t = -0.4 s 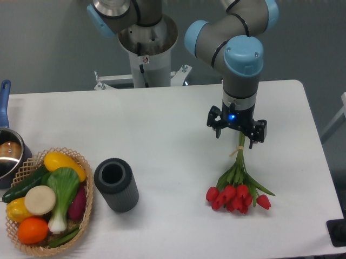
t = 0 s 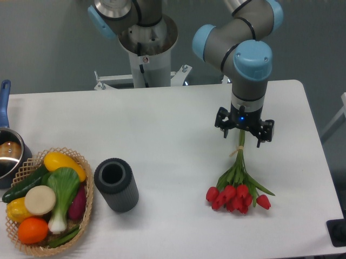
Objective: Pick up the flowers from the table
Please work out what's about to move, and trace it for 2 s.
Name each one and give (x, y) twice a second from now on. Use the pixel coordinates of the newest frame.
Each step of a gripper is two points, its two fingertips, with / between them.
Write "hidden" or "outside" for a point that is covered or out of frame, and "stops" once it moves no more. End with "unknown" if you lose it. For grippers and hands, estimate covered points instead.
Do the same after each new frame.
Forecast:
gripper: (258, 144)/(228, 135) (264, 154)/(234, 148) (257, 165)/(229, 158) (248, 172)/(226, 166) (240, 171)/(240, 171)

